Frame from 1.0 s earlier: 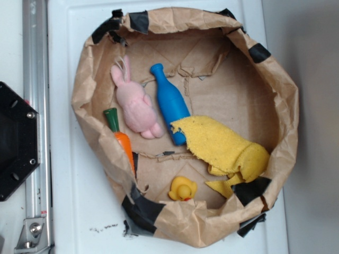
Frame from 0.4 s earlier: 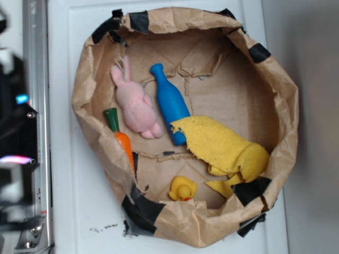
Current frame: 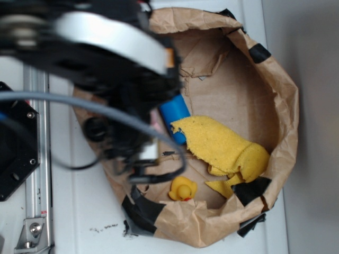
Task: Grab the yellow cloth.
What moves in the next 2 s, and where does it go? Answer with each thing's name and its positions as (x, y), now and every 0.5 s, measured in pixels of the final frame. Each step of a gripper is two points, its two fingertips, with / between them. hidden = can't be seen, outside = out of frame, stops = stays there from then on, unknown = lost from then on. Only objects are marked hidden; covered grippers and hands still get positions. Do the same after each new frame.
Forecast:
yellow cloth: (224, 151) (224, 153) (228, 159) (229, 161) (210, 150)
yellow rubber duck: (183, 189) (182, 189) (183, 192) (188, 195) hidden
black robot gripper: (137, 133)/(158, 97) (202, 148)/(224, 117) (212, 164)/(228, 142) (217, 158)/(224, 149) (189, 133)/(197, 124)

